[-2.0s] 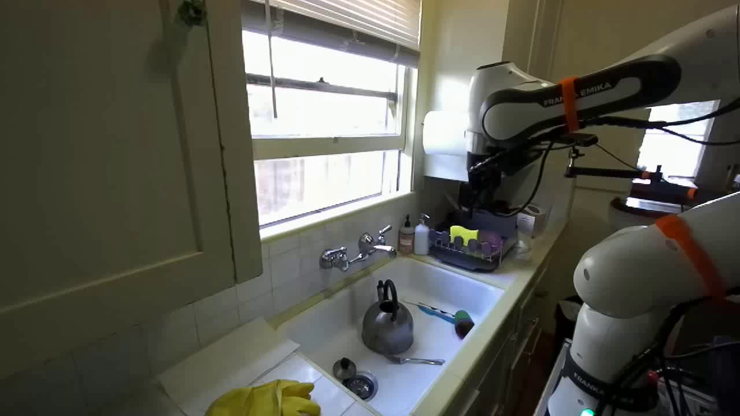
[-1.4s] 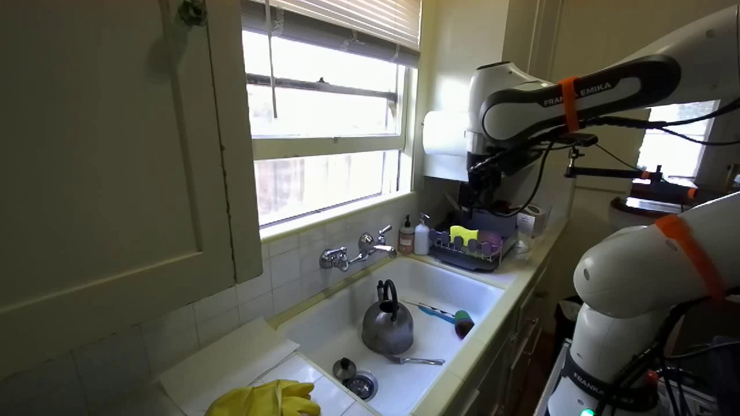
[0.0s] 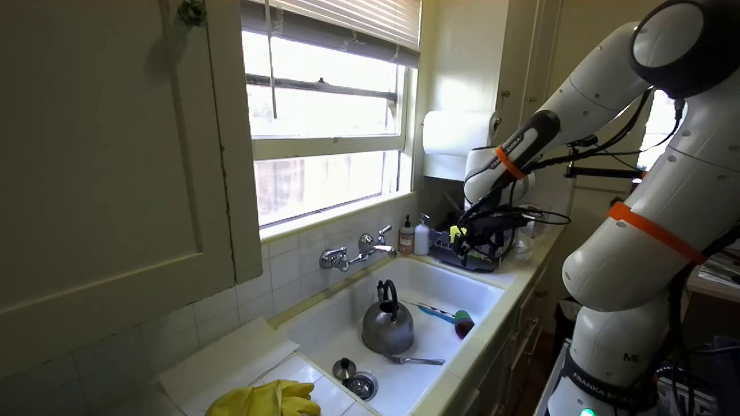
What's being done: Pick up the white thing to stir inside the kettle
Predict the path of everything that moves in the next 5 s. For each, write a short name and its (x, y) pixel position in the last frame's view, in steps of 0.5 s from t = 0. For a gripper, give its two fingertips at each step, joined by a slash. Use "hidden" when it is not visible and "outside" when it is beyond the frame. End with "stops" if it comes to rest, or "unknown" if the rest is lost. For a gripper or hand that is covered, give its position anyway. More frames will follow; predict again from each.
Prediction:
gripper: (490, 260)/(465, 266) (490, 262)/(465, 266) (485, 266)/(459, 270) (467, 276)/(442, 278) (470, 277)/(448, 284) (482, 282)/(463, 291) (479, 280)/(461, 289) (466, 282)/(450, 292) (462, 291)/(448, 302) (459, 291)/(445, 302) (454, 294)/(439, 303)

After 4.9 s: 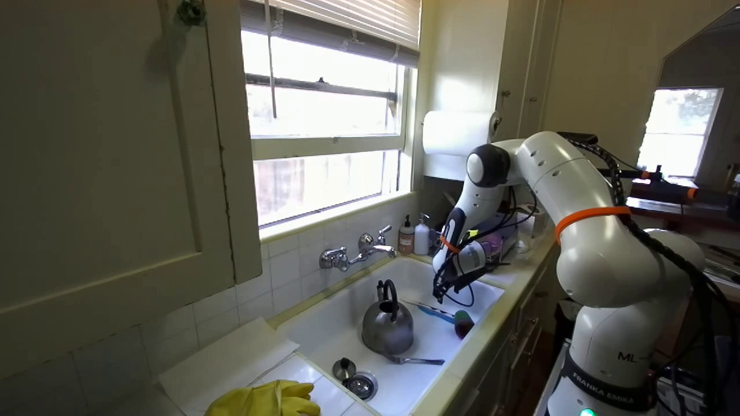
gripper: (456, 293)/(441, 302) (445, 298)/(429, 306) (437, 304)/(423, 312) (432, 307)/(419, 314) (430, 307)/(416, 315) (427, 309)/(414, 317) (430, 306)/(417, 314) (426, 309)/(420, 313) (427, 309)/(420, 313) (426, 308)/(424, 310) (434, 305)/(430, 308)

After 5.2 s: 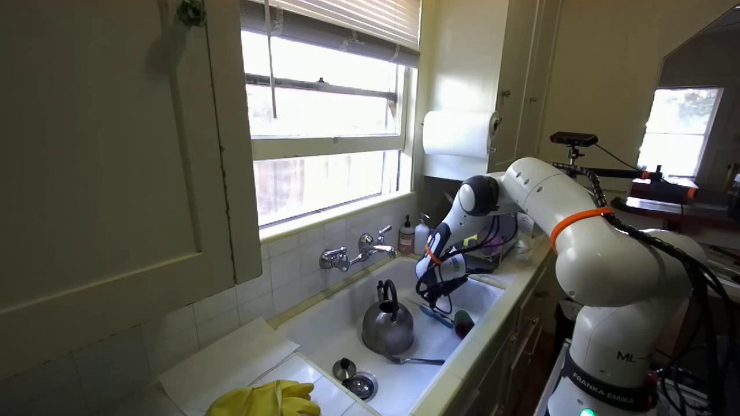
white stirring utensil: (432, 312) (432, 312) (432, 312) (432, 312) (433, 310) (434, 303) (435, 294) (436, 290) (436, 285) (432, 282) (426, 280)
gripper: (433, 307)/(432, 307) (437, 306)/(431, 310) (439, 305)/(428, 313) (435, 310)/(430, 314) (433, 311)/(432, 312) (436, 306)/(435, 307) (439, 297)/(438, 298) (440, 292)/(440, 294) (443, 285)/(443, 287) (434, 279)/(435, 281) (430, 277)/(432, 279)

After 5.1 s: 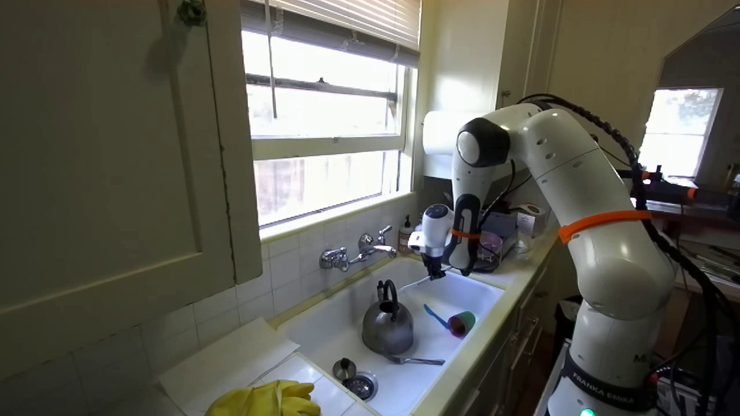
white stirring utensil: (424, 280) (422, 279) (420, 278) (413, 275) (413, 281) (412, 286) (410, 289) (407, 292) (404, 294) (402, 296) (401, 301)
gripper: (431, 277)/(432, 279) (429, 278)/(430, 279) (423, 276)/(424, 277) (415, 272)/(417, 274) (416, 274)/(419, 276) (418, 281)/(420, 282) (412, 285)/(414, 287) (412, 286)/(414, 287) (413, 283)/(415, 285) (410, 281)/(412, 283) (404, 286)/(406, 287)

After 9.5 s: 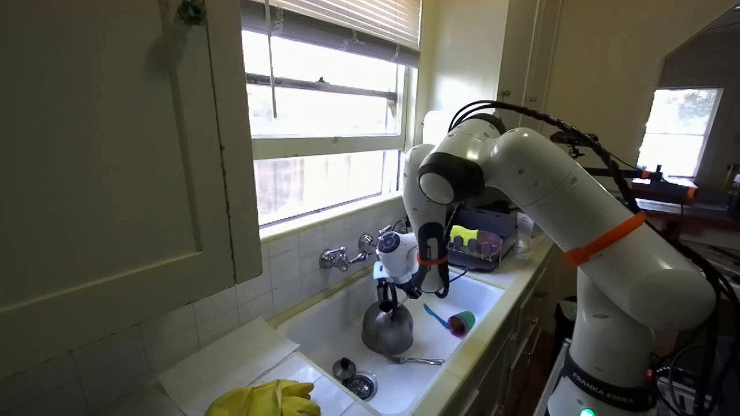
white stirring utensil: (401, 303) (401, 302) (401, 302) (401, 301) (402, 297) (401, 296) (400, 293) (400, 292) (400, 292) (402, 288) (410, 284)
gripper: (409, 295)/(411, 297) (409, 296)/(411, 297) (409, 297)/(411, 298) (407, 295)/(409, 297) (408, 290)/(410, 291) (405, 290)/(407, 292) (406, 284)/(408, 286) (406, 284)/(408, 285) (405, 284)/(407, 286) (406, 280)/(408, 282) (412, 276)/(414, 278)

